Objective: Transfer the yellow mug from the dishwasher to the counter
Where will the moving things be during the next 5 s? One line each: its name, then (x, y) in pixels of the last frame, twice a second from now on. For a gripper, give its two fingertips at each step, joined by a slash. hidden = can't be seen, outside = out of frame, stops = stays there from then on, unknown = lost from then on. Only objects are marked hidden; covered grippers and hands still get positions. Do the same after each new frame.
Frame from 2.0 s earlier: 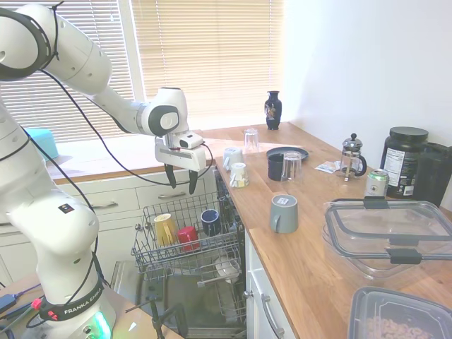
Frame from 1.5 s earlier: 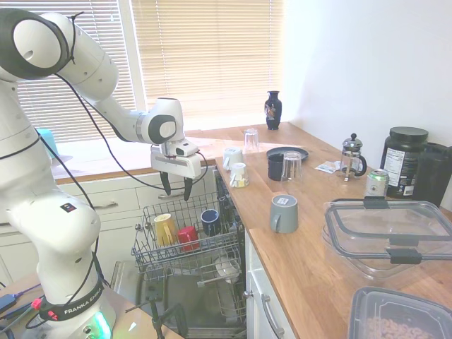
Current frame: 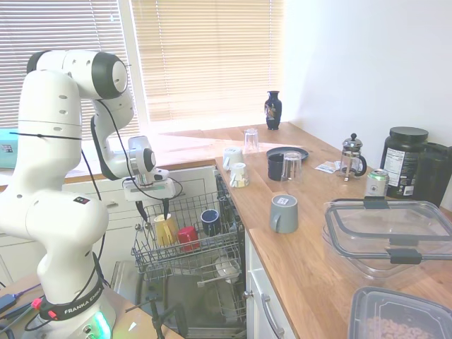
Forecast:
gripper: (167, 217)/(148, 219) (168, 225)/(150, 228) (170, 229)/(151, 234) (171, 232)/(153, 238) (175, 232)/(158, 238) (177, 234)/(160, 240) (179, 234)/(162, 240) (183, 239)/(165, 245) (179, 239)/(162, 245) (174, 242)/(165, 245) (170, 244)/(166, 245)

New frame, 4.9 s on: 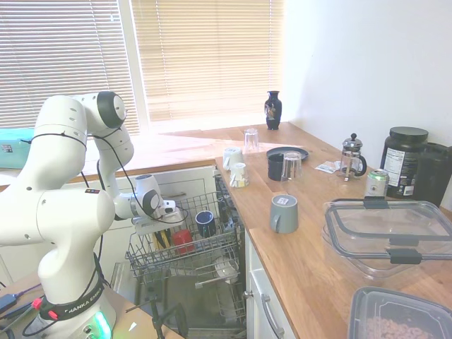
yellow mug: (161, 234) (160, 233) (159, 219) (160, 205) (167, 182) (179, 169) (189, 169) (203, 180) (218, 186) (232, 190) (245, 193)
gripper: (170, 244)/(166, 245) (168, 243)/(166, 243) (159, 231)/(157, 231) (159, 212)/(157, 212) (166, 189)/(164, 190) (177, 178)/(175, 178) (184, 179)/(182, 178) (194, 189)/(192, 188) (208, 194)/(206, 194) (223, 199)/(221, 198) (234, 201)/(232, 201)

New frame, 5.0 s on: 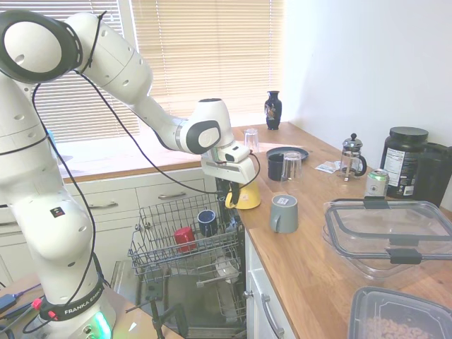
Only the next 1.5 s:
yellow mug: (245, 193) (252, 189) (257, 187) (257, 186)
gripper: (234, 201)/(232, 201) (242, 196)/(240, 196) (248, 195)/(246, 194) (246, 194)/(244, 193)

